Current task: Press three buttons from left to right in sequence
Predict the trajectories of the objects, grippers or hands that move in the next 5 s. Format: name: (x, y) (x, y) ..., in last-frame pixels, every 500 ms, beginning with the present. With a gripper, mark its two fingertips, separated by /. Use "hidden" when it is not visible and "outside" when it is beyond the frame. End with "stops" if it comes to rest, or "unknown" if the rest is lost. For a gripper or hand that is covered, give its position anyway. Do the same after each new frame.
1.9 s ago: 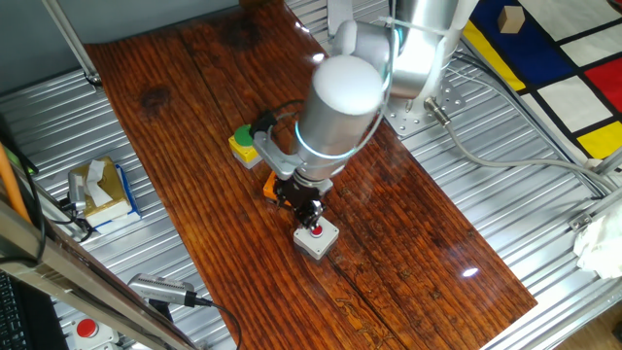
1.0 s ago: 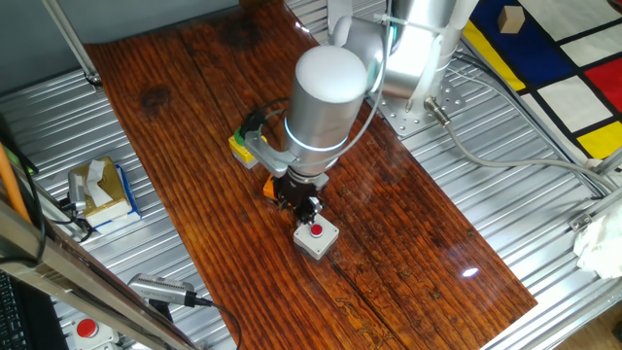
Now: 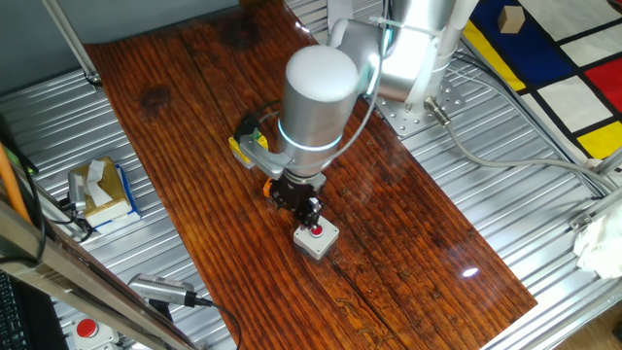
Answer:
gripper: (301, 225)/(281, 208) (309, 226)/(277, 201) (316, 225)/(283, 199) (323, 225)/(291, 198) (325, 223)/(292, 196) (315, 227)/(288, 202) stops

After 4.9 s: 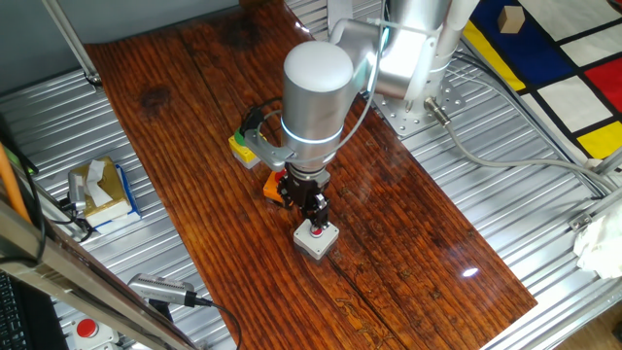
gripper: (313, 227)/(288, 205) (313, 228)/(289, 206) (317, 230)/(286, 203) (314, 229)/(289, 206) (314, 228)/(290, 206) (315, 228)/(290, 206) (315, 230)/(290, 208) (315, 230)/(290, 207) (317, 225)/(292, 202) (318, 218)/(293, 194) (319, 205)/(295, 185)

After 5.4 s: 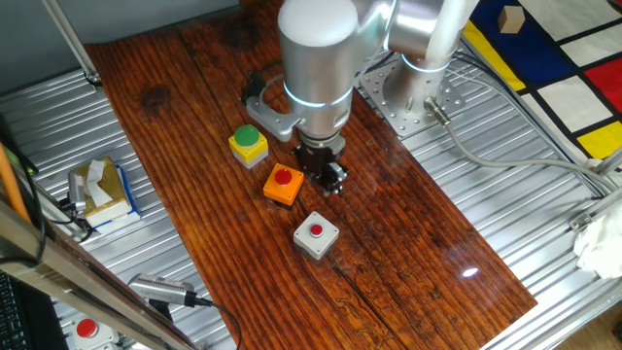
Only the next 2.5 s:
gripper: (327, 192)/(313, 181) (328, 184)/(328, 184) stops

